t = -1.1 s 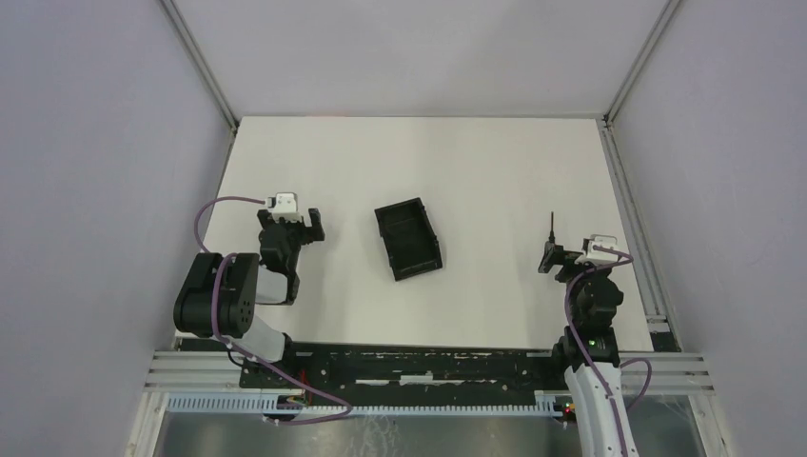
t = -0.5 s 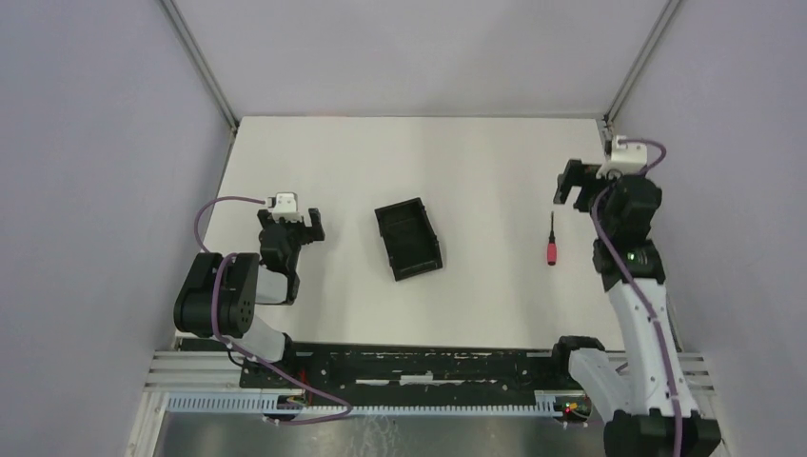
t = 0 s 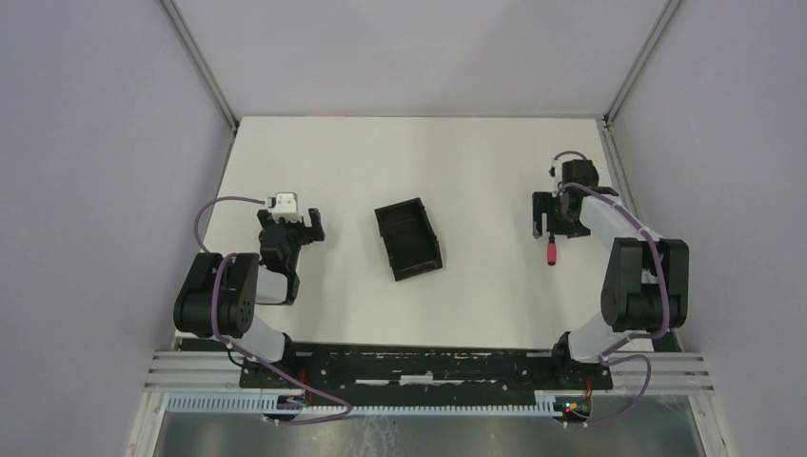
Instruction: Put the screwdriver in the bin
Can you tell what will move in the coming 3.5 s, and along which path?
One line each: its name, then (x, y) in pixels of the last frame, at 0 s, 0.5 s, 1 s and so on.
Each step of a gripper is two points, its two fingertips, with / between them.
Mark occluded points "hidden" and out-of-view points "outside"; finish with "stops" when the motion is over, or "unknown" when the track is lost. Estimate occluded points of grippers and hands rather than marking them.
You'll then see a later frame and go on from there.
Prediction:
red-handled screwdriver: (551, 239) (548, 229) (517, 204) (400, 216) (406, 234) (409, 244) stops
right gripper: (537, 236)/(566, 236) (544, 235)/(554, 234) (515, 212)/(525, 210) (405, 229)/(414, 223) (407, 241)/(418, 234) (409, 236)/(430, 225) (460, 225)/(481, 218) (526, 252)/(549, 252)

